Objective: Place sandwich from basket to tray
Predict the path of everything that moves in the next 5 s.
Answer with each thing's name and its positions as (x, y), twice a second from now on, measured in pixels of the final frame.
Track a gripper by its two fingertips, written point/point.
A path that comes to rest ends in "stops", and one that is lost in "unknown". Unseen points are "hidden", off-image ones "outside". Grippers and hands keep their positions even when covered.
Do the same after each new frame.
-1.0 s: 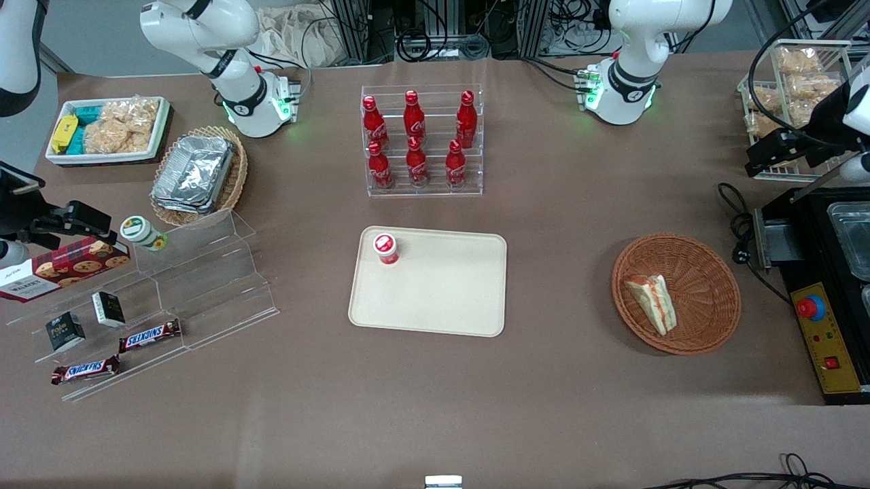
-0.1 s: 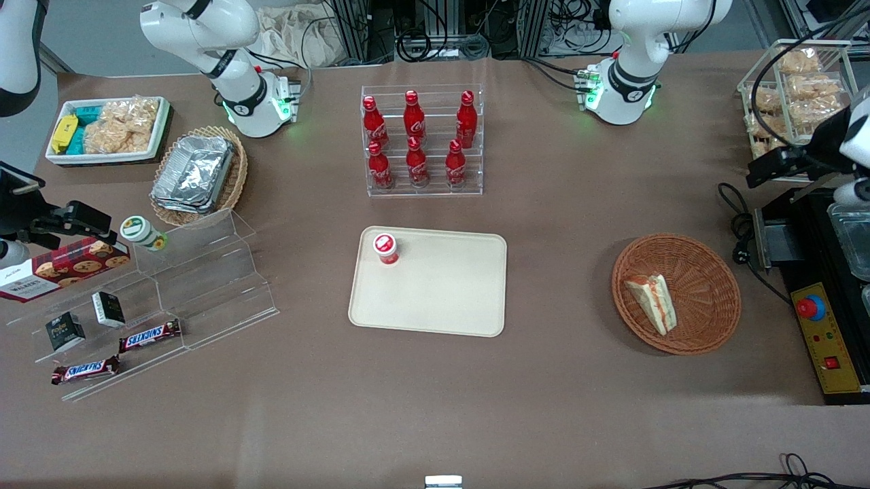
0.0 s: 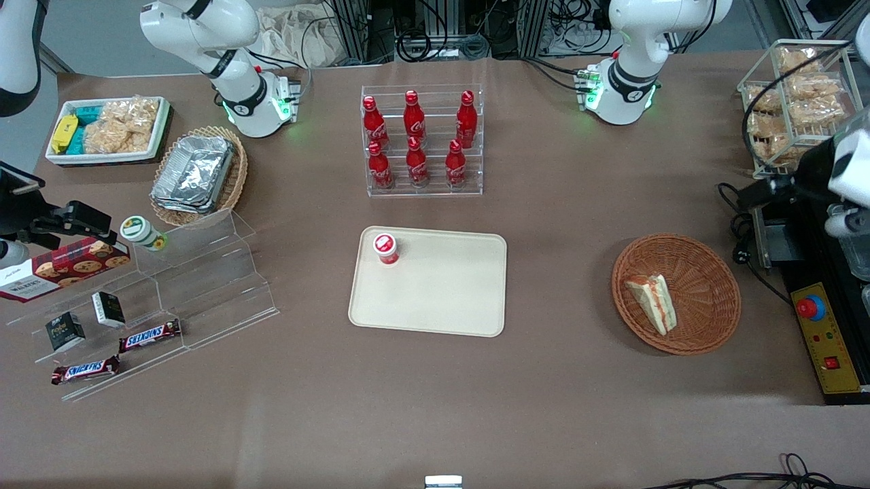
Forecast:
wrapped triangular sandwich: (652, 302) (652, 302) (652, 302) (652, 302) (659, 301) (692, 274) (667, 226) (631, 201) hidden hidden hidden
gripper: (744, 214)/(794, 203) (700, 282)/(739, 264) (663, 304)/(695, 284) (647, 309)/(677, 290) (654, 303)/(668, 295) (699, 279)/(706, 276) (684, 210)/(692, 208) (577, 200)/(585, 197) (507, 263)/(513, 261) (477, 278)/(482, 275) (466, 288)/(488, 278)

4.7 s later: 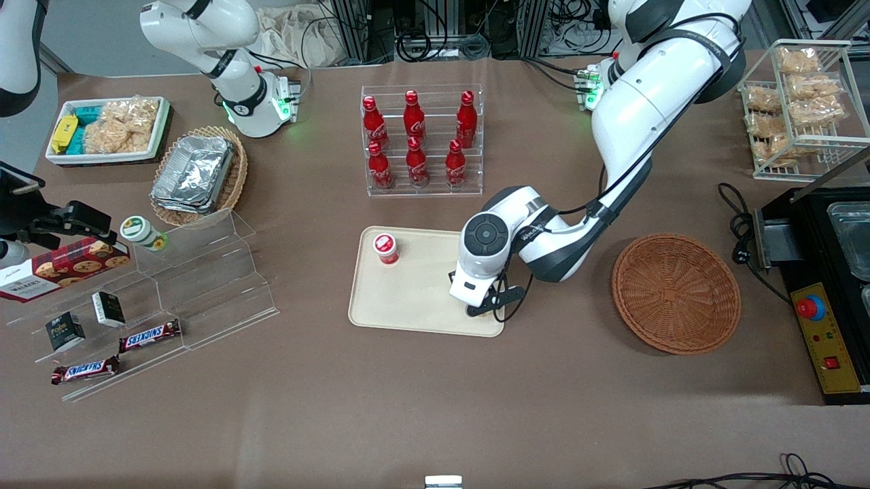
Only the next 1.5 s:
gripper: (474, 283)/(484, 279) (467, 300)/(499, 281) (541, 298)/(575, 267) (634, 264)/(676, 238)

